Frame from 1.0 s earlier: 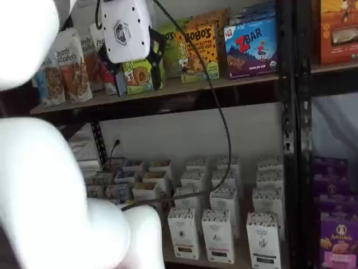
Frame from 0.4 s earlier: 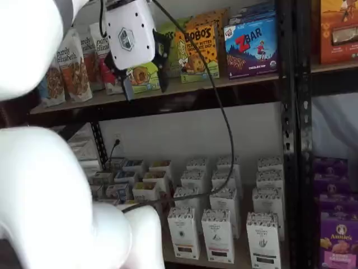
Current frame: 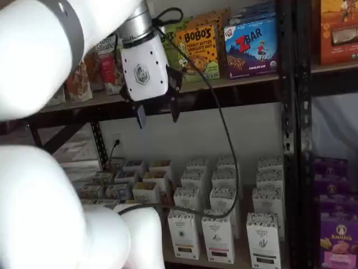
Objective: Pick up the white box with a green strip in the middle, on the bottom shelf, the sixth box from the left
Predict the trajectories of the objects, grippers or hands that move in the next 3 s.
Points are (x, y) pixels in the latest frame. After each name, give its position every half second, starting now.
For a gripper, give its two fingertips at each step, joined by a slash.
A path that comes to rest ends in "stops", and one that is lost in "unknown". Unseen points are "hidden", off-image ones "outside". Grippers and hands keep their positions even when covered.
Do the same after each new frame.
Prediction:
gripper: (145, 121)/(175, 115) (157, 156)/(185, 153) (164, 175)/(191, 174) (175, 200)/(201, 199) (184, 226)/(208, 225) (200, 231)/(224, 230) (217, 233)/(240, 232)

